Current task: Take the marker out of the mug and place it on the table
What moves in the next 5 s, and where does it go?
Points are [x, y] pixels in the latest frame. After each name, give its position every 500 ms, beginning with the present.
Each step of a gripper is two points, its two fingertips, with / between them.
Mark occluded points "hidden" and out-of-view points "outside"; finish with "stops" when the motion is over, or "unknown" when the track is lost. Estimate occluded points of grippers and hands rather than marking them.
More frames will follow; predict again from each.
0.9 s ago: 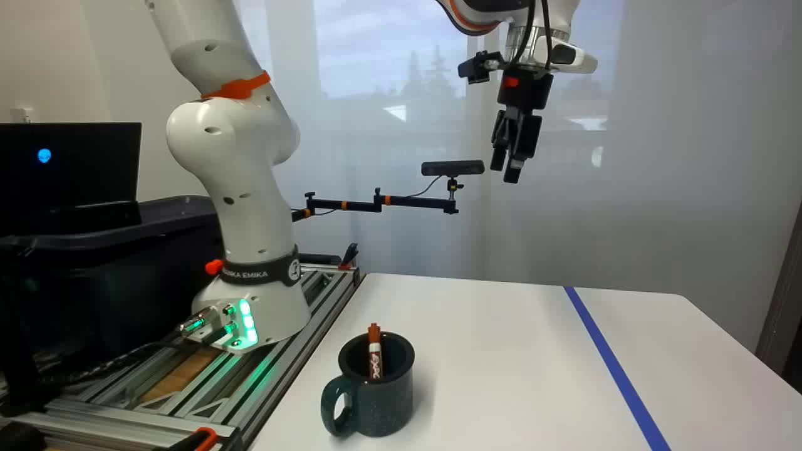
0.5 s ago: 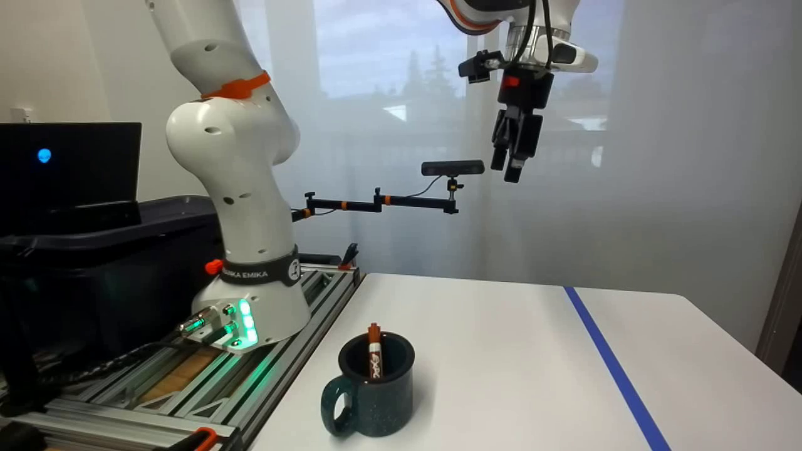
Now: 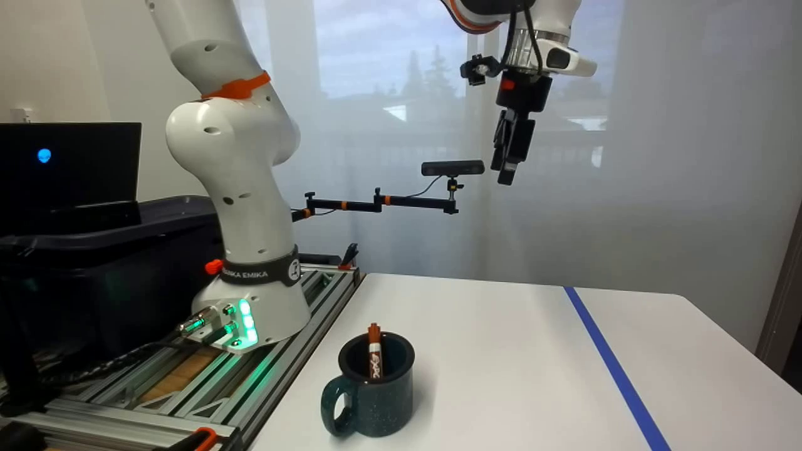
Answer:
gripper: [504, 184]/[496, 171] [431, 214]/[448, 194] [416, 215]/[450, 192] [407, 225]/[452, 201] [396, 242]/[440, 215] [379, 264]/[426, 235] [353, 298]/[406, 271] [351, 336]/[403, 314] [361, 338]/[384, 329] [351, 344]/[374, 337] [357, 341]/[368, 337]

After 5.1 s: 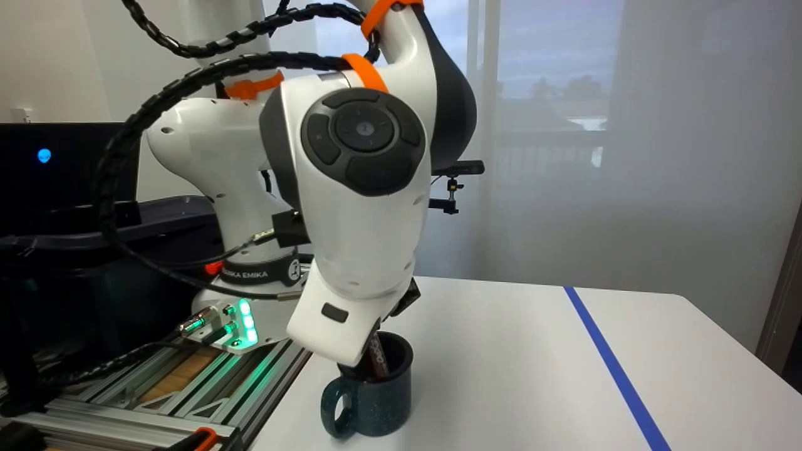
brown Expo marker: [377, 355] [389, 291] [469, 297] [512, 359] [504, 409] [491, 410] stops
gripper: [359, 330]/[371, 325] [364, 266]/[374, 260] [435, 280]/[445, 273] [479, 340]/[488, 332] [471, 388]/[480, 380] [461, 390]/[469, 382] [447, 401]/[468, 377] [454, 401]/[479, 358] [488, 389]/[494, 349] [494, 357]/[496, 326] [473, 282]/[480, 262]

